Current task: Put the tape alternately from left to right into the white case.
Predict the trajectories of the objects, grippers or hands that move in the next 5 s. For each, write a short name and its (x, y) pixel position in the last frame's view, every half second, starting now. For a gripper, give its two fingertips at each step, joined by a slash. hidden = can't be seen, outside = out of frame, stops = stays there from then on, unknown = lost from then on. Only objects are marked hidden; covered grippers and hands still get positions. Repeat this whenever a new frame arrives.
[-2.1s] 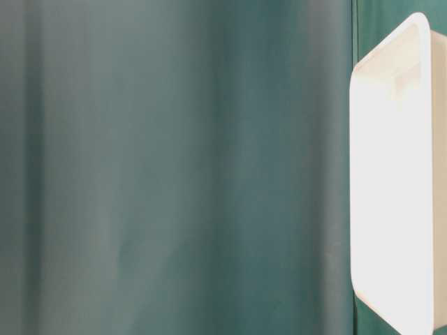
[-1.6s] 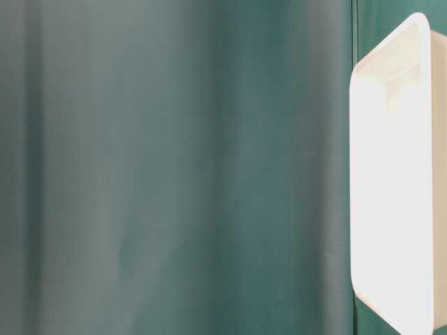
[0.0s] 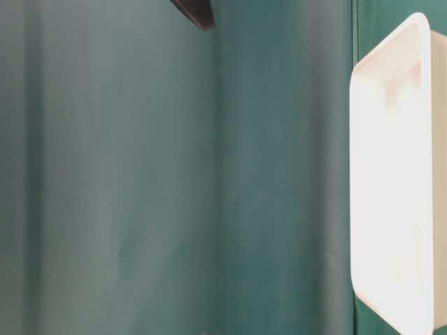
right gripper: (210, 29)/(219, 0) (249, 68)/(267, 38) (274, 88)/(297, 64) (275, 88)/(299, 63) (291, 77)/(316, 50) (320, 54)/(348, 22) (352, 35)/(383, 0) (400, 25)/(426, 0) (446, 12)/(446, 0) (446, 15)/(446, 0) (446, 22)/(446, 0)
left gripper: (207, 333)/(218, 334) (269, 287)/(281, 311) (288, 278)/(302, 301) (288, 278)/(302, 301) (288, 278)/(302, 301) (288, 278)/(303, 301) (288, 278)/(303, 301) (288, 278)/(302, 301) (289, 278)/(303, 301) (289, 278)/(304, 302) (291, 279)/(306, 303)

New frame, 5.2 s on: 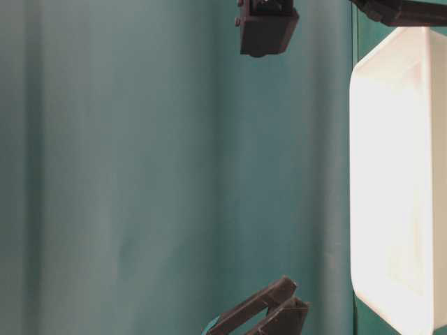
red tape roll: hidden hidden hidden (446, 54) (442, 67) (397, 113) (377, 147) (372, 169) (372, 170) (376, 175) (412, 200)
right gripper: (446, 24)/(446, 0) (446, 14)/(446, 0) (446, 18)/(446, 4) (446, 25)/(446, 10) (442, 44)/(446, 29) (394, 106)/(421, 95) (373, 147)/(405, 143) (367, 172)/(397, 174) (366, 173)/(396, 175) (367, 174)/(397, 176) (369, 175)/(406, 175)
left gripper: (291, 280)/(307, 303) (291, 280)/(307, 303) (291, 280)/(307, 303) (292, 280)/(308, 304) (292, 281)/(309, 305) (293, 282)/(309, 307) (296, 284)/(312, 310) (299, 286)/(316, 313) stops

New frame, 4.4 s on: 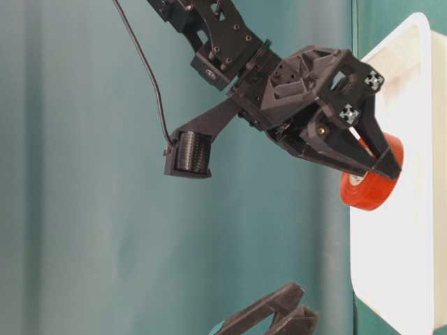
red tape roll: (372, 172) (407, 197) (420, 208) (420, 212) stops
right gripper: (367, 174)/(396, 176) (369, 175)/(405, 175) (365, 166)/(405, 161) (357, 150)/(399, 139) (349, 128)/(392, 110) (331, 81)/(371, 52) (314, 37)/(349, 3) (321, 24)/(356, 0) (323, 24)/(358, 0) (327, 24)/(362, 0) (332, 23)/(367, 0)
left gripper: (299, 286)/(316, 313) (299, 286)/(316, 313) (299, 286)/(316, 313) (299, 286)/(316, 313) (299, 286)/(316, 313) (299, 286)/(317, 313) (304, 284)/(323, 310) (323, 273)/(347, 300) (347, 263)/(373, 288) (386, 243)/(417, 259) (418, 214)/(444, 228)

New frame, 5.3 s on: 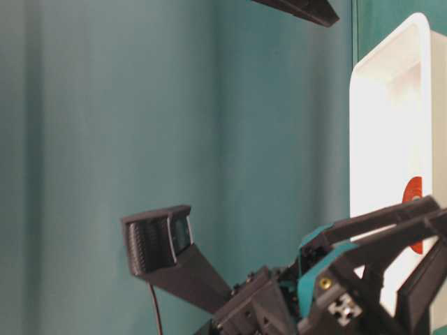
teal tape roll: hidden hidden hidden hidden hidden hidden hidden (441, 109) (408, 96) (390, 91) (392, 95)
right gripper: (334, 23)/(369, 0) (337, 23)/(372, 0) (346, 22)/(381, 0) (346, 22)/(381, 0) (347, 22)/(382, 0) (347, 22)/(382, 0) (347, 22)/(381, 0) (346, 23)/(381, 0) (350, 24)/(385, 0) (354, 25)/(389, 0) (355, 26)/(390, 0)
left gripper: (434, 200)/(446, 214) (446, 173)/(446, 183) (446, 136)/(446, 140) (446, 115)/(446, 122) (446, 112)/(446, 115) (446, 114)/(446, 117) (441, 108)/(446, 115) (435, 103)/(446, 112) (397, 95)/(405, 101) (375, 92)/(382, 95) (373, 95)/(381, 97)

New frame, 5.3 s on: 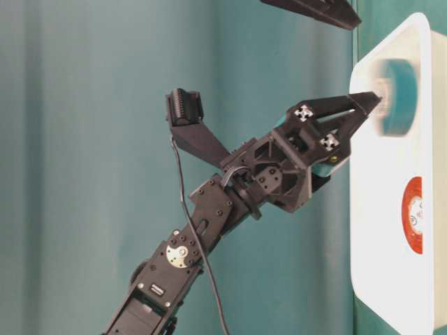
teal tape roll: (393, 97) (404, 100) (414, 103) stops
right gripper: (356, 27)/(391, 0) (356, 27)/(391, 0) (356, 27)/(391, 0) (356, 27)/(391, 0) (356, 27)/(391, 0) (356, 27)/(391, 0) (357, 27)/(391, 0) (358, 27)/(393, 0) (363, 27)/(398, 0) (366, 29)/(401, 0) (380, 41)/(419, 4)
left gripper: (372, 97)/(381, 98) (377, 94)/(387, 93) (380, 83)/(391, 82) (396, 74)/(412, 76) (420, 98)/(437, 102) (424, 104)/(442, 108) (422, 117)/(441, 121) (417, 140)/(439, 145) (398, 193)/(430, 203) (384, 226)/(421, 239) (379, 227)/(416, 239)

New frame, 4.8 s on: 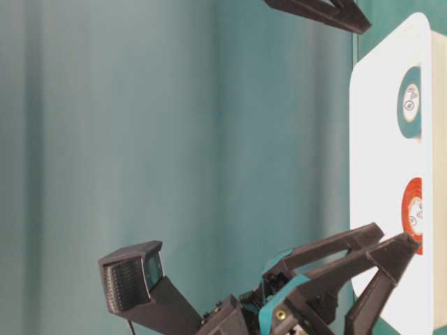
right gripper: (366, 31)/(402, 0) (401, 56)/(445, 11) (445, 95)/(446, 50) (446, 134)/(446, 92) (446, 210)/(446, 174) (446, 289)/(446, 267) (446, 322)/(446, 311) (446, 334)/(446, 331) (446, 334)/(446, 334) (446, 258)/(446, 262) (446, 213)/(446, 216)

